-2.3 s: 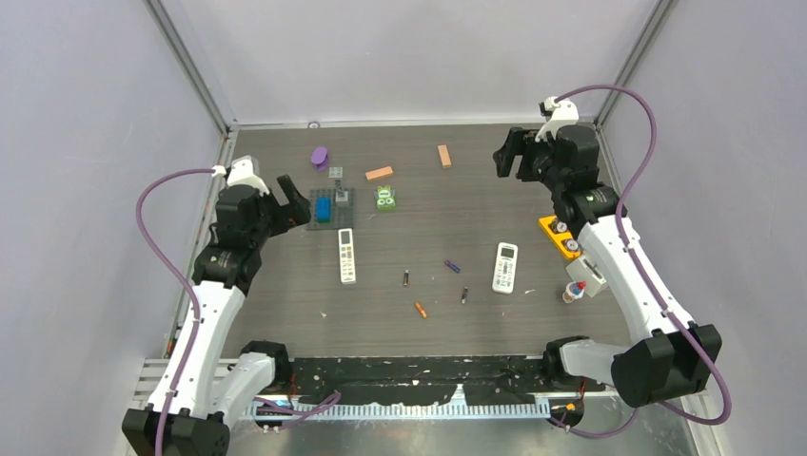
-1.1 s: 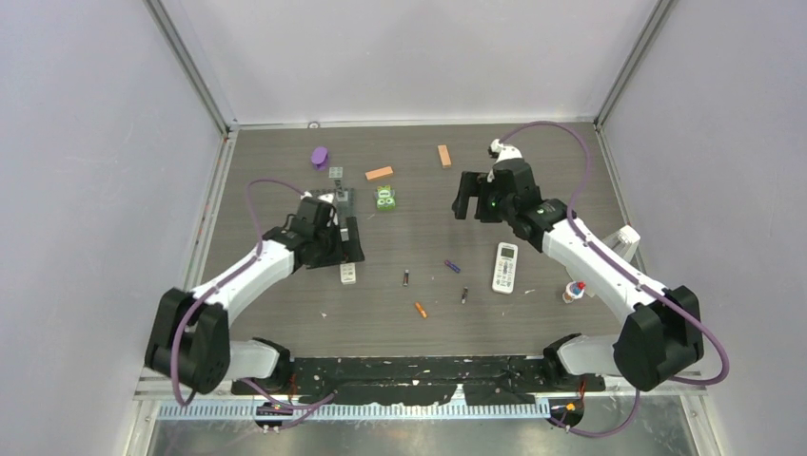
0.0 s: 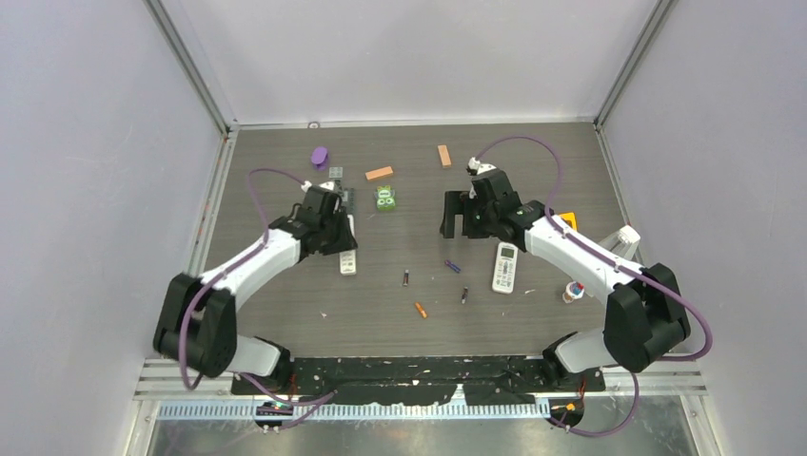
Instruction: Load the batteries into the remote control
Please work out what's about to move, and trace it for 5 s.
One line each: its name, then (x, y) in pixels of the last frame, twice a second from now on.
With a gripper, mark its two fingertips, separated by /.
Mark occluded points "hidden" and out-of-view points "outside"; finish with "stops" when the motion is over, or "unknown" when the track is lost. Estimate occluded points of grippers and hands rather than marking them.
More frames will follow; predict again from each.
slim white remote control: (347, 246) (360, 209) (373, 178) (375, 171) (371, 173) (365, 180) (374, 179) (370, 172) (367, 166) (368, 162) (372, 161)
robot's left gripper: (345, 246)/(354, 244) (368, 201)/(375, 200) (377, 175)/(381, 176) (377, 171)/(379, 174) (374, 172)/(383, 181) (360, 175)/(377, 172) (368, 188)/(380, 182) (375, 184)/(380, 182) (366, 166)/(371, 163) (364, 155)/(367, 152) (370, 154)/(371, 149)
robot's right gripper: (442, 231)/(474, 229) (389, 216)/(409, 206) (380, 203)/(385, 188) (376, 205)/(374, 196) (371, 204)/(373, 198) (375, 215)/(385, 203) (388, 212)/(399, 199) (385, 214)/(396, 201) (392, 193)/(420, 181) (385, 163)/(398, 169) (381, 159)/(384, 165)

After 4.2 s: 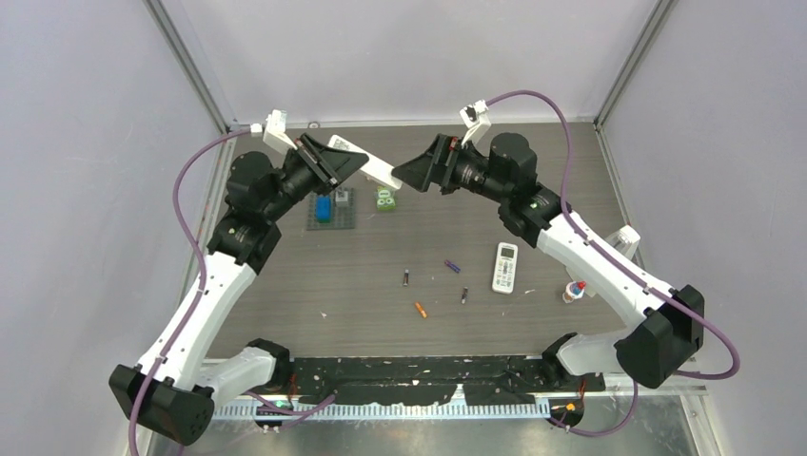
slim white remote control: (366, 163) (369, 161) (373, 160) (371, 169) (360, 161) (363, 169) (358, 179) (349, 186) (349, 198) (364, 206) (372, 205)
white battery cover: (390, 179) (394, 176) (398, 173) (397, 181) (397, 175) (402, 184) (397, 194) (386, 198) (406, 219) (423, 246) (425, 251)
robot's left gripper: (363, 158)/(366, 155) (368, 153)/(369, 149) (369, 154)/(369, 149) (366, 162)/(366, 157) (356, 156)/(357, 151) (357, 164)/(360, 160) (352, 172)/(356, 169) (344, 179)/(349, 176) (341, 195)/(347, 193) (364, 204)/(369, 204) (375, 199)/(379, 202)
robot's right gripper: (393, 172)/(414, 171) (381, 159)/(388, 167) (381, 161)/(383, 165) (383, 167)/(384, 171) (384, 165)/(388, 175) (385, 172)/(390, 180) (383, 184)/(388, 193) (385, 192)/(385, 193) (407, 214)/(408, 215) (418, 229)/(443, 233) (401, 209)/(412, 194)

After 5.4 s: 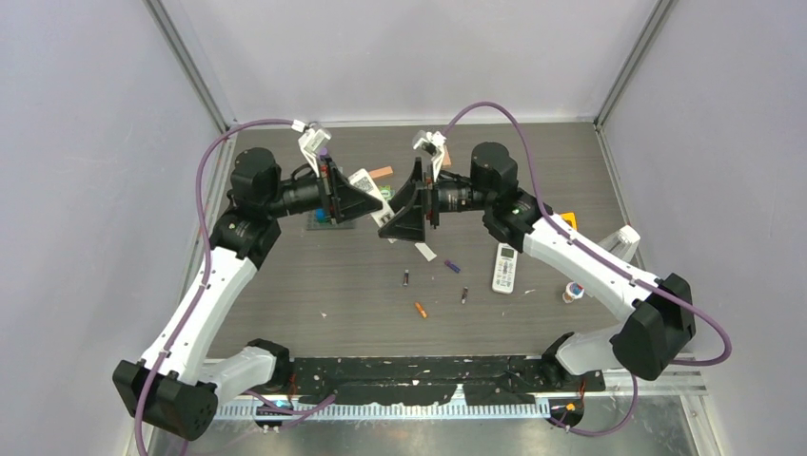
slim white remote control: (375, 204) (373, 186) (373, 182) (373, 181) (369, 183) (343, 202) (335, 209) (334, 211) (345, 206) (360, 198) (371, 190)
orange battery: (420, 310) (420, 310) (420, 310) (420, 310) (420, 310) (420, 310) (420, 310) (423, 309) (413, 279) (399, 239) (387, 210)
robot's left gripper: (379, 199)/(382, 202) (381, 184)/(383, 187) (377, 166)/(379, 167) (377, 162)/(379, 163) (375, 171)/(377, 171) (340, 192)/(345, 192) (335, 198)/(341, 198) (335, 200)/(341, 200) (335, 200)/(341, 200) (361, 193)/(366, 194) (374, 175)/(376, 175)
robot's right gripper: (380, 231)/(384, 209) (377, 226)/(377, 221) (371, 210)/(372, 207) (369, 210)/(369, 208) (374, 208)/(381, 200) (399, 248)/(418, 239) (414, 307)/(424, 297) (418, 308)/(423, 302) (418, 299)/(419, 297) (405, 231)/(407, 229) (383, 198)/(385, 196)

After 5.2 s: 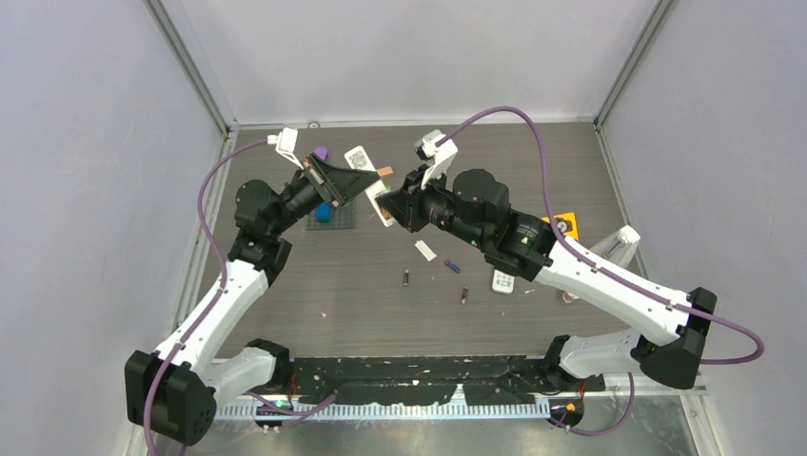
slim white remote control: (371, 186) (372, 185) (372, 185) (372, 185) (373, 185) (375, 186) (376, 188) (375, 190) (372, 188) (366, 187) (345, 196)
orange battery: (385, 210) (385, 208) hidden hidden hidden hidden hidden hidden hidden (382, 296) (373, 323)
robot's left gripper: (375, 173)/(376, 172) (378, 172)/(378, 171) (379, 172)/(379, 171) (381, 174)/(381, 172) (378, 173)/(378, 171) (379, 172)/(378, 168) (381, 173)/(379, 170) (379, 176)/(378, 174) (378, 175)/(377, 172) (376, 174)/(376, 171) (334, 182)/(339, 179)
robot's right gripper: (381, 199)/(383, 197) (381, 196)/(384, 194) (376, 202)/(380, 198) (378, 202)/(381, 199) (376, 196)/(379, 193) (378, 194)/(382, 191) (380, 197)/(383, 194) (378, 206)/(382, 203) (374, 205)/(378, 200) (370, 206)/(379, 199) (376, 241)/(397, 223)

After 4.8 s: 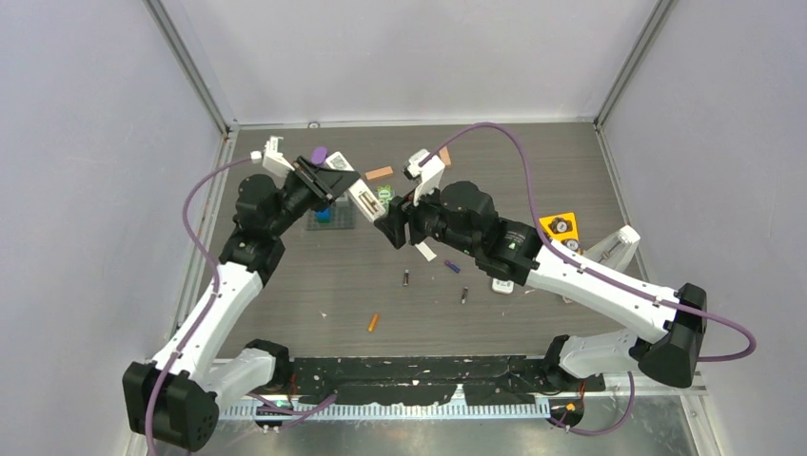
slim white remote control: (357, 188) (317, 216) (293, 235) (285, 242) (295, 248) (305, 254) (343, 242) (357, 228) (359, 217) stops
orange battery: (373, 322) (373, 324) (373, 324) (372, 323) (377, 320) (382, 317) (393, 263) (379, 244) (371, 238) stops
robot's left gripper: (354, 176)/(356, 173) (309, 210)/(315, 206) (285, 230)/(291, 226) (275, 233)/(281, 229) (279, 240)/(286, 236) (292, 246)/(298, 243) (349, 231)/(353, 229) (360, 213)/(361, 212) (365, 203)/(364, 201) stops
robot's right gripper: (376, 222)/(396, 207) (374, 298)/(394, 281) (364, 324)/(388, 312) (363, 316)/(372, 315) (371, 317)/(384, 315) (379, 315)/(382, 315) (390, 244)/(393, 243) (376, 233)/(379, 231) (361, 225)/(364, 223) (360, 217)/(363, 214) (363, 216)/(366, 214)

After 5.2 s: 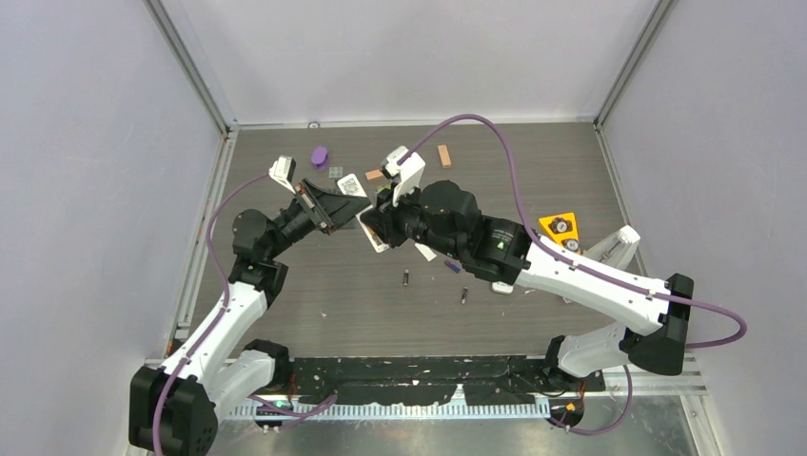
slim white remote control: (363, 213) (363, 213) (363, 210) (362, 207) (362, 203) (363, 203) (363, 206) (361, 213) (357, 242) (355, 267) (349, 271)
orange battery: (376, 236) (376, 236) hidden hidden hidden hidden hidden hidden (366, 256) (368, 281) (375, 288)
robot's left gripper: (368, 200)/(368, 198) (368, 200)/(368, 198) (367, 196)/(367, 194) (366, 194)/(366, 192) (365, 192)/(365, 190) (366, 192)/(366, 190) (367, 194)/(366, 192) (362, 202)/(364, 200) (360, 244)/(365, 241) (351, 259)/(358, 257) (339, 262)/(346, 261)
robot's right gripper: (364, 216)/(366, 214) (362, 218)/(365, 216) (364, 221)/(367, 218) (362, 223)/(369, 217) (358, 223)/(374, 212) (363, 220)/(374, 212) (361, 224)/(376, 214) (361, 235)/(376, 225) (389, 255)/(402, 248) (396, 267)/(408, 263) (400, 271)/(413, 269)

